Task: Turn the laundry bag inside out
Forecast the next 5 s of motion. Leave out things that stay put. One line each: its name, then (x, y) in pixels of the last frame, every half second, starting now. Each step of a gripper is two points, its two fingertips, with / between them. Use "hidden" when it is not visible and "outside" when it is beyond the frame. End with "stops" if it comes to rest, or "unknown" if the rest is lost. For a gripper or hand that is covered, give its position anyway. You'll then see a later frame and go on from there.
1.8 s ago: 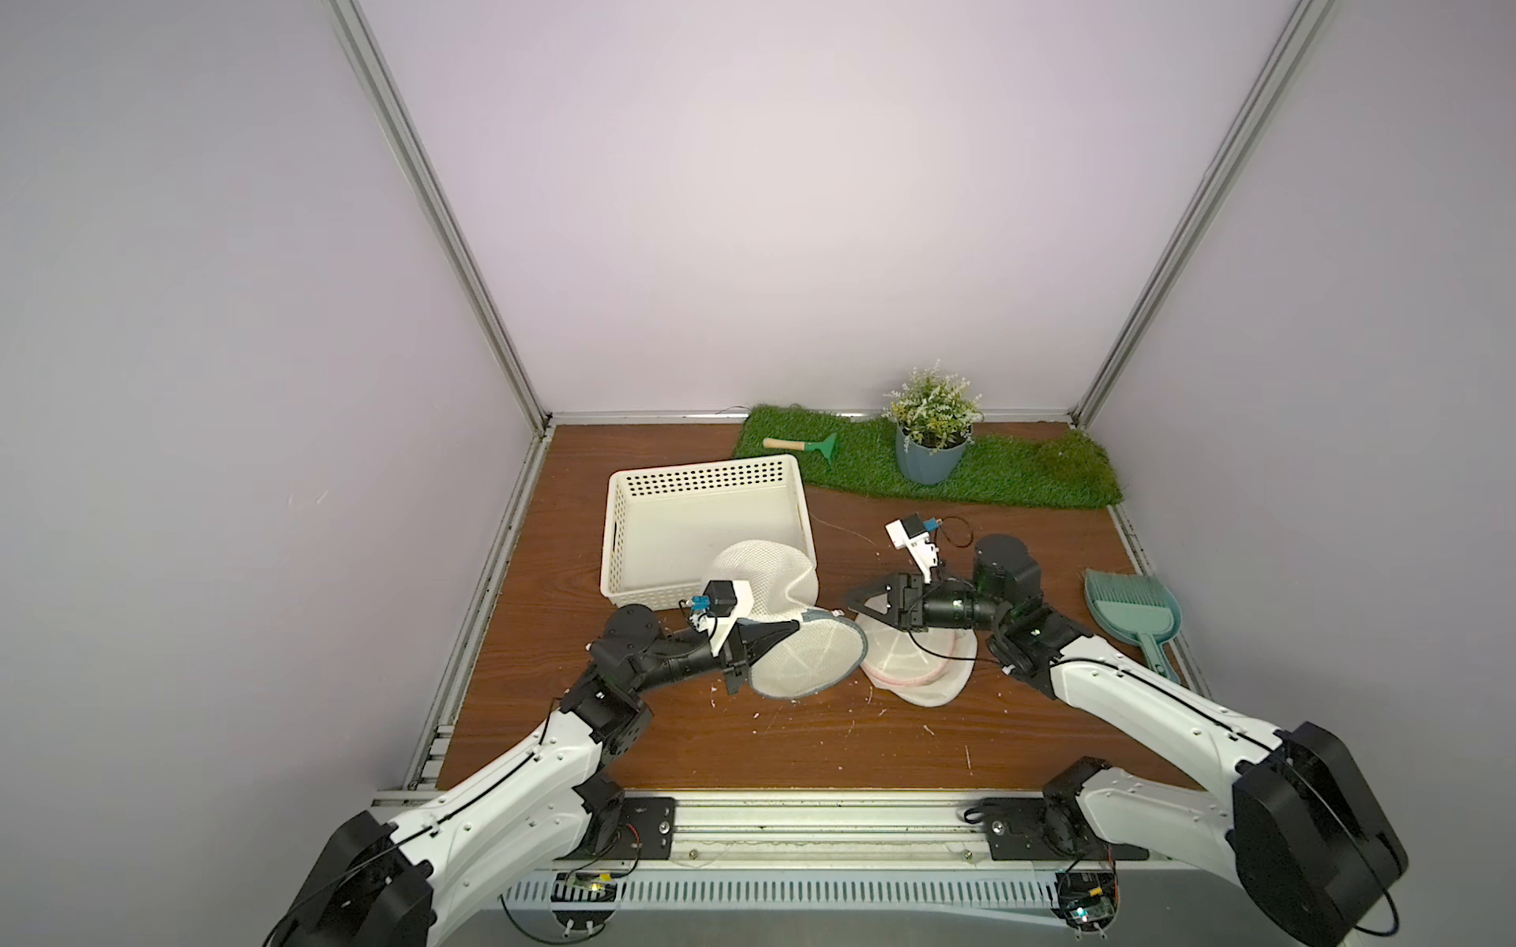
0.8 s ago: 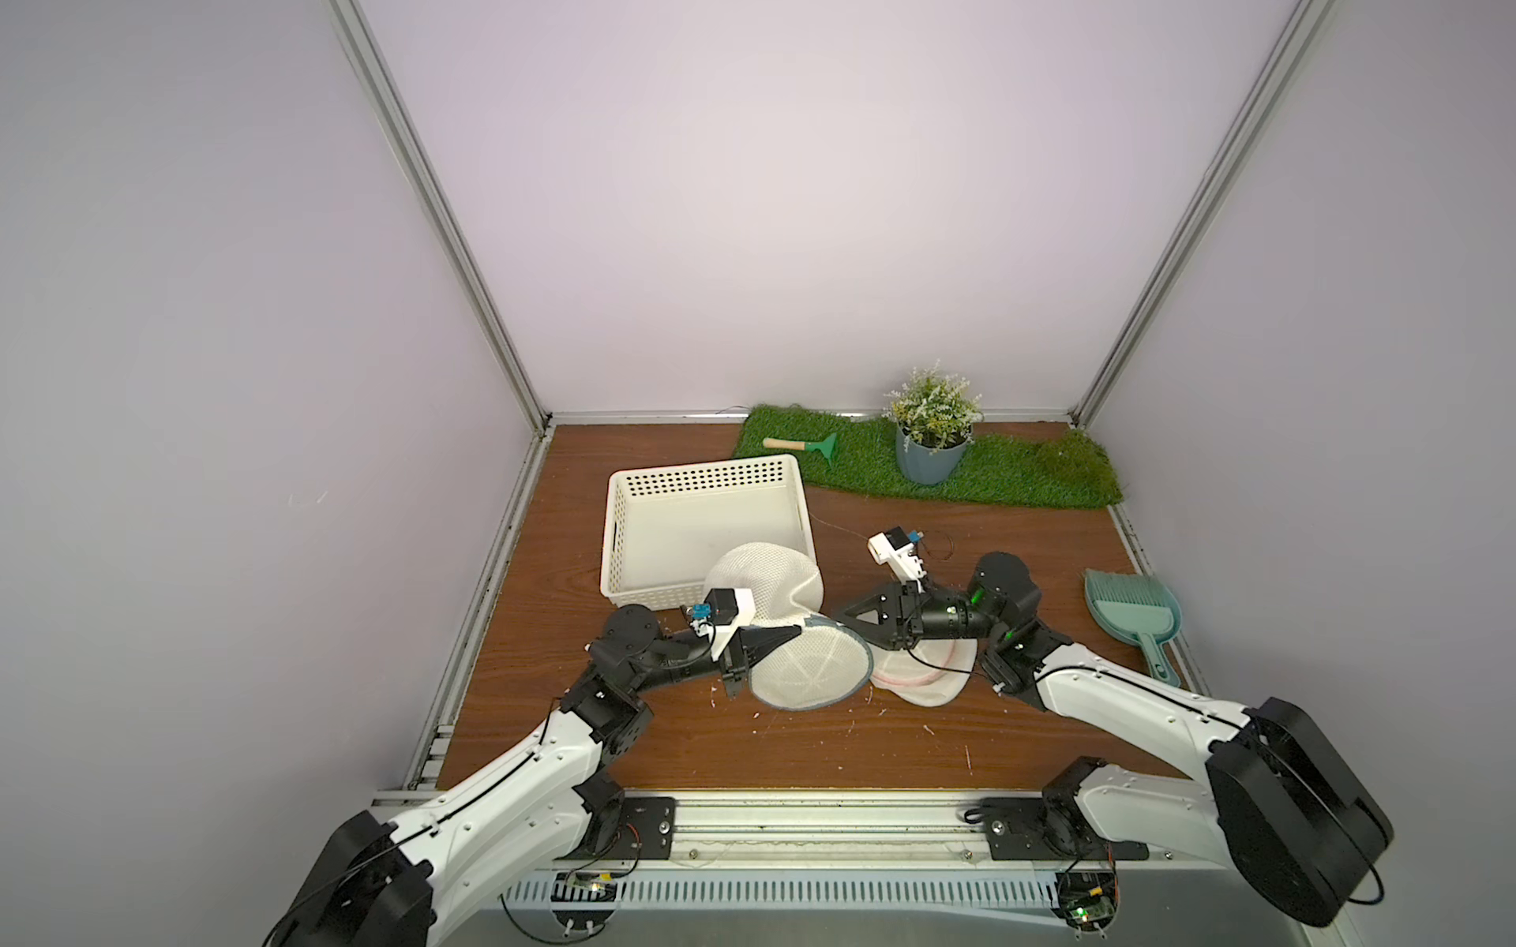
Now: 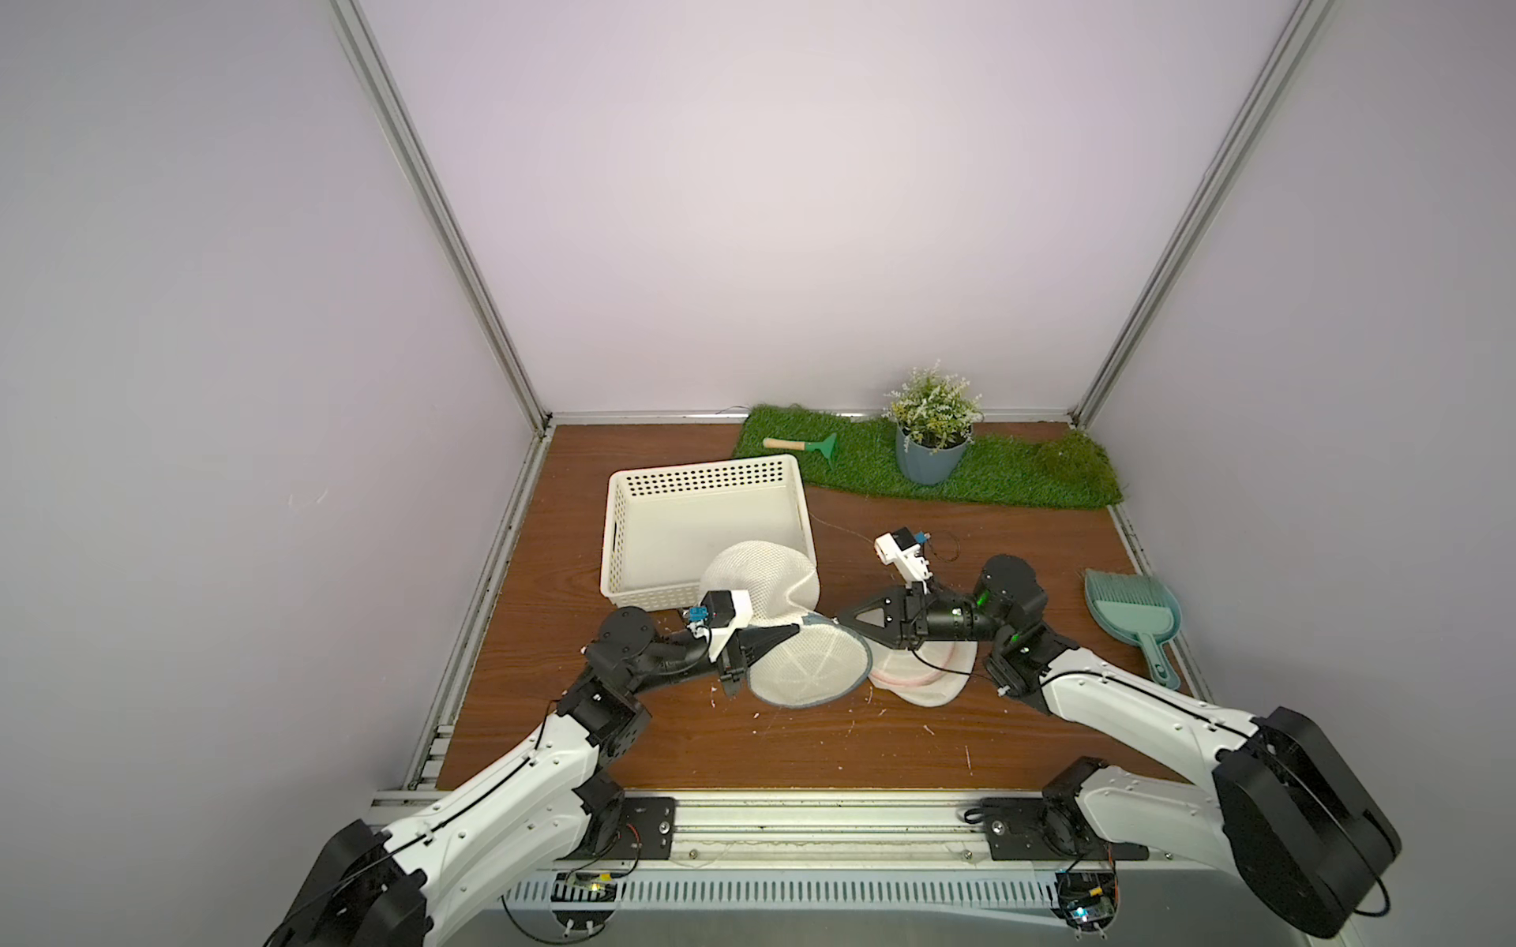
white mesh laundry bag with gray trim: (784, 623) (784, 623) (798, 626) (812, 630) (810, 639) (802, 636) (797, 635) (794, 640) (793, 651) (810, 644) (815, 632)
robot's left gripper: (796, 624)/(796, 625) (796, 624)/(796, 625) (771, 590)/(793, 635) (741, 610)/(768, 649) (781, 592)/(801, 640) (803, 631)/(806, 649) (805, 629)/(806, 631) (786, 628)/(793, 651) (795, 578)/(811, 626) (803, 591)/(822, 638) (798, 600)/(814, 630)
robot's right gripper: (839, 617)/(839, 620) (839, 618)/(839, 618) (838, 611)/(838, 611) (830, 592)/(830, 592) (817, 626)/(818, 625) (817, 629)/(817, 629) (840, 600)/(840, 600) (857, 616)/(858, 616) (825, 607)/(825, 607) (819, 600)/(819, 600) (808, 595)/(808, 595)

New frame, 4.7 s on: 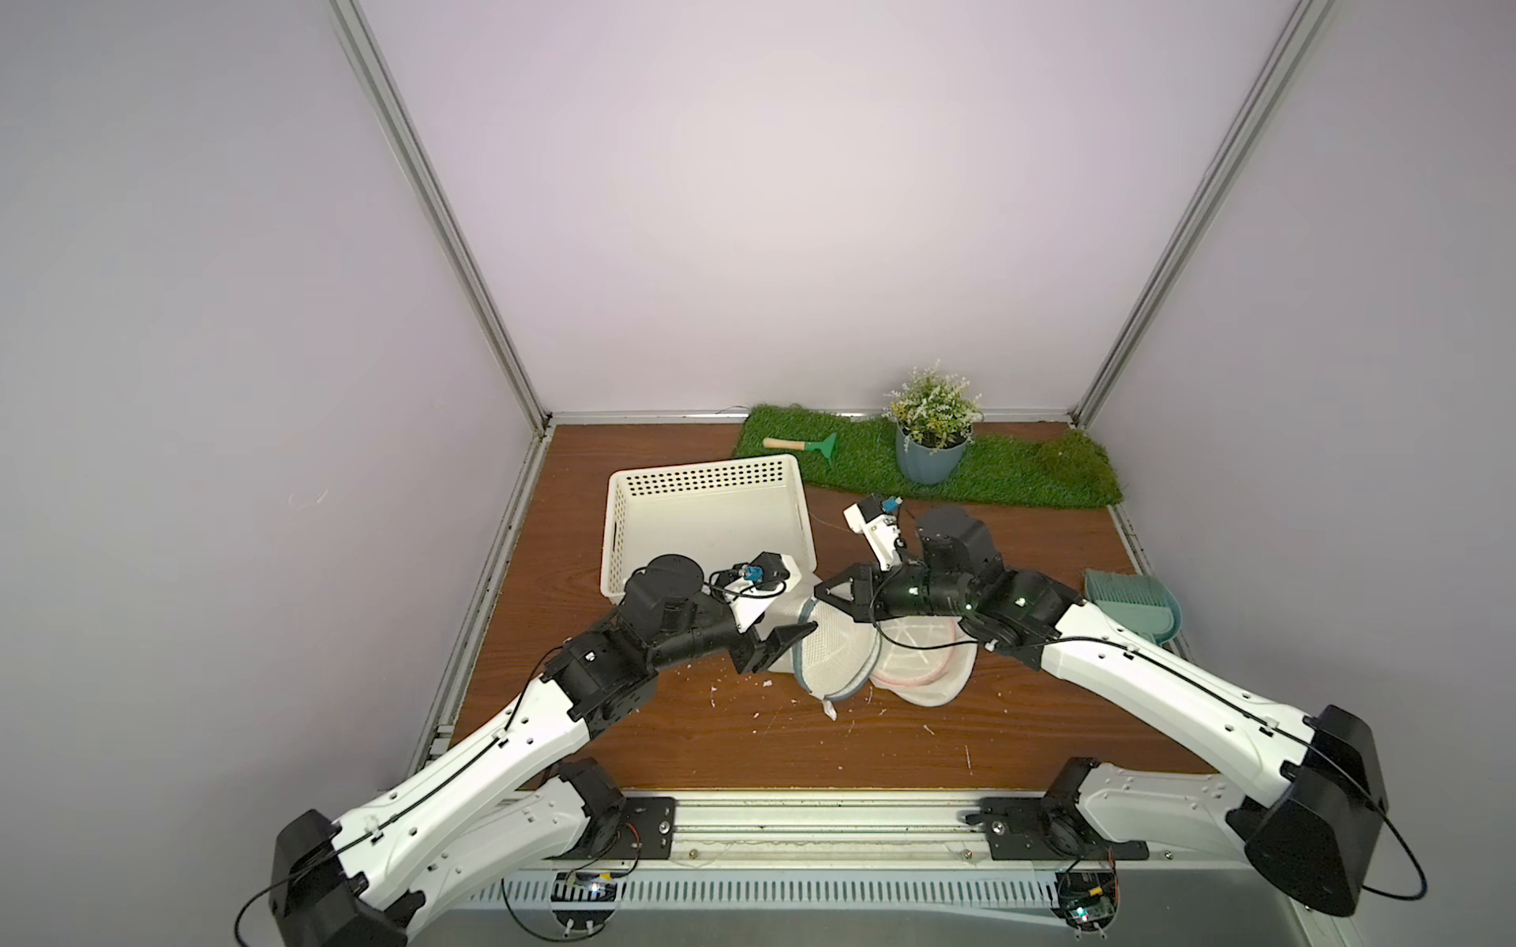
white mesh laundry bag with gray trim: (817, 639) (813, 627) (808, 614) (808, 640) (804, 629) (783, 604) (815, 625) stops
robot's left gripper: (794, 583)/(815, 627) (806, 615)/(809, 620) (797, 628)/(798, 630) (779, 618)/(801, 659) (795, 600)/(814, 641) (807, 625)/(807, 626) (792, 614)/(803, 634) (802, 602)/(821, 642) (800, 606)/(813, 643) (809, 637)/(809, 639) (808, 643)/(808, 645)
robot's right gripper: (815, 591)/(815, 591) (810, 595)/(811, 595) (872, 586)/(873, 586) (853, 598)/(853, 598) (816, 604)/(817, 604) (817, 603)/(817, 603) (869, 604)/(869, 604) (838, 599)/(839, 599) (823, 619)/(824, 619) (830, 607)/(830, 606) (843, 603)/(859, 600)

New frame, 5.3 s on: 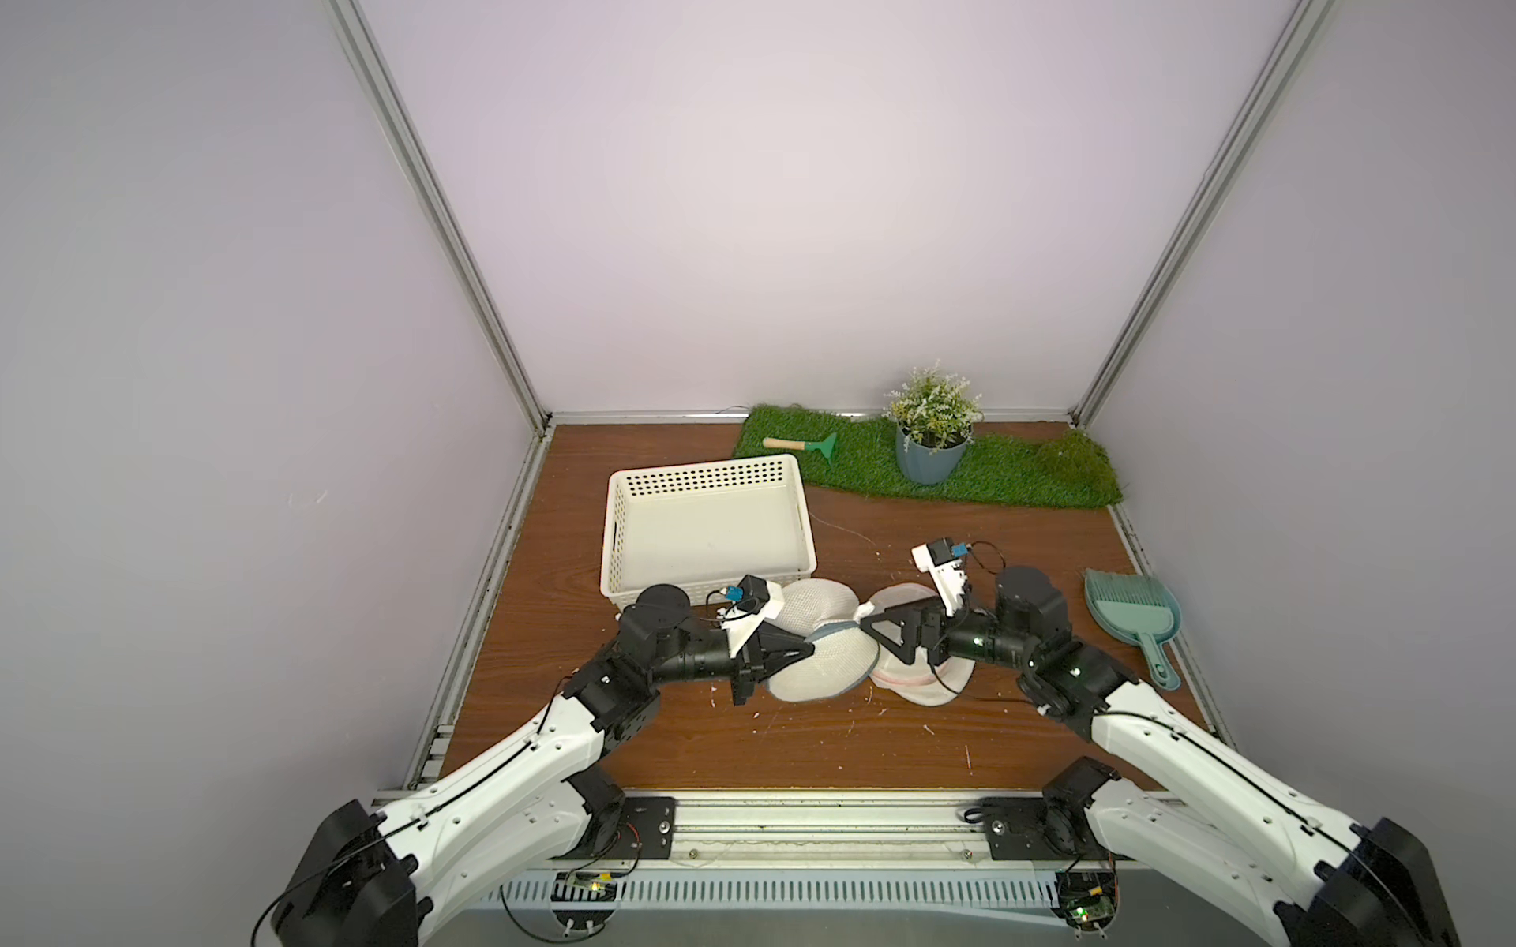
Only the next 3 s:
robot's left gripper: (811, 647)/(812, 648) (812, 640)/(812, 642) (789, 623)/(791, 624) (746, 627)/(772, 631) (657, 563)/(716, 556) (580, 581)/(642, 572) (590, 561)/(651, 557)
robot's right gripper: (861, 625)/(882, 614) (869, 654)/(874, 641) (856, 647)/(856, 646) (827, 643)/(830, 642) (875, 577)/(917, 570) (981, 589)/(1036, 588) (985, 564)/(1037, 562)

